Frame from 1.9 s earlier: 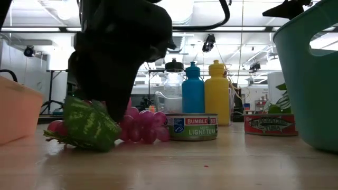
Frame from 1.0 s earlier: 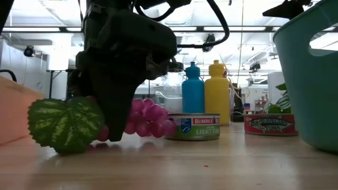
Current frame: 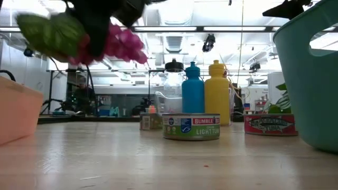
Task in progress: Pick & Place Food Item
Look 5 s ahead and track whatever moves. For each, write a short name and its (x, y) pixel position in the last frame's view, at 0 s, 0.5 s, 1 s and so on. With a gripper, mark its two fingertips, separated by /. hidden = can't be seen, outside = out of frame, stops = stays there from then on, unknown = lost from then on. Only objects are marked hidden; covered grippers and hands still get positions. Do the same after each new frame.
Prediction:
purple grape bunch with green leaves: (84, 40) (46, 13) (19, 1) (5, 27) (1, 59) hidden hidden hidden hidden hidden hidden
robot's left gripper: (83, 52)/(90, 43) (30, 10)/outside outside outside outside outside outside outside outside (77, 23)/outside (122, 45)/(141, 22)

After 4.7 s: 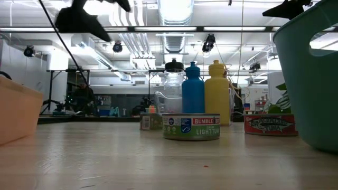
robot's left gripper: (105, 31)/outside (127, 52)/(145, 33) (129, 73)/(142, 57) (136, 85)/(151, 69) (154, 72)/(167, 52) (153, 73)/(168, 52) (153, 73)/(168, 52) (153, 73)/(168, 52) (153, 73)/(168, 53) (153, 73)/(168, 52) (147, 78)/(163, 58)
robot's right gripper: outside/(260, 14) outside/(260, 14) outside/(260, 14) outside/(260, 14) outside/(260, 14) outside/(260, 13) outside/(260, 14) outside (231, 10)/(238, 27) (226, 15)/(233, 36) (216, 18)/(221, 43)

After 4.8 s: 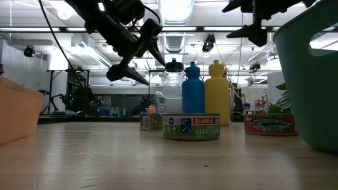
robot's left gripper: (148, 77)/(164, 58) (145, 79)/(162, 59) (148, 80)/(160, 66) (149, 82)/(155, 75) (149, 85)/(151, 83) (143, 97)/(143, 97) (146, 102)/(146, 102) (146, 107)/(146, 107) stops
robot's right gripper: (221, 12)/(226, 36) (207, 18)/(211, 44) (199, 46)/(208, 69) (189, 50)/(198, 74) (181, 60)/(191, 84) (179, 62)/(189, 85) (174, 78)/(187, 100) (173, 90)/(186, 111) (179, 93)/(182, 106) (177, 99)/(184, 102) (174, 118)/(181, 117)

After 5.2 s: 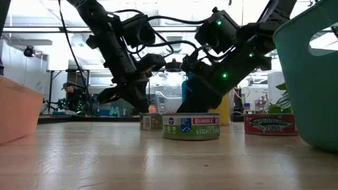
olive green tuna can with barcode: (159, 121) (156, 121) (153, 121) (150, 121) (150, 121) (150, 121) (150, 119) (150, 117) (149, 113) (148, 111) (149, 110)
robot's left gripper: (146, 107)/(146, 107) (145, 107)/(145, 107) (144, 109)/(144, 109) (149, 97)/(149, 97) (133, 105)/(133, 105) (133, 109)/(133, 109) (134, 111)/(134, 111) (134, 111)/(134, 111) (135, 110)/(135, 110) (138, 108)/(138, 108) (148, 103)/(148, 103)
robot's right gripper: (171, 123)/(178, 121) (161, 128)/(171, 124) (158, 123)/(168, 119) (156, 120)/(167, 118) (157, 121)/(167, 119) (157, 122)/(167, 120) (154, 119)/(165, 117) (153, 115)/(164, 115) (149, 103)/(160, 104) (145, 96)/(156, 100) (145, 95)/(156, 98)

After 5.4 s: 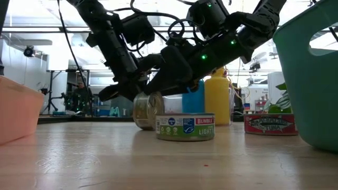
robot's left gripper: (148, 103)/(148, 103) (145, 105)/(145, 105) (143, 106)/(143, 106) (143, 105)/(143, 105) (143, 105)/(143, 105) (141, 79)/(141, 79) (128, 49)/(128, 49) (119, 47)/(119, 47) stops
robot's right gripper: (144, 93)/(155, 97) (147, 92)/(158, 96) (156, 90)/(166, 94) (153, 83)/(170, 100) (150, 68)/(170, 91) (142, 61)/(165, 78) (131, 82)/(160, 92) (124, 85)/(154, 91) (132, 76)/(161, 82) (133, 84)/(163, 92) (135, 100)/(165, 107)

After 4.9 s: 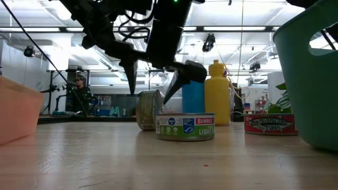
olive green tuna can with barcode: (149, 110) (149, 110) (149, 109) (149, 108) (157, 70) (182, 11) (240, 1) hidden hidden hidden hidden
robot's right gripper: (133, 97)/(163, 105) (131, 113)/(161, 121) (136, 114)/(155, 119) (139, 115)/(151, 118) (136, 77)/(147, 81) (169, 17)/(179, 24) outside outside outside outside outside

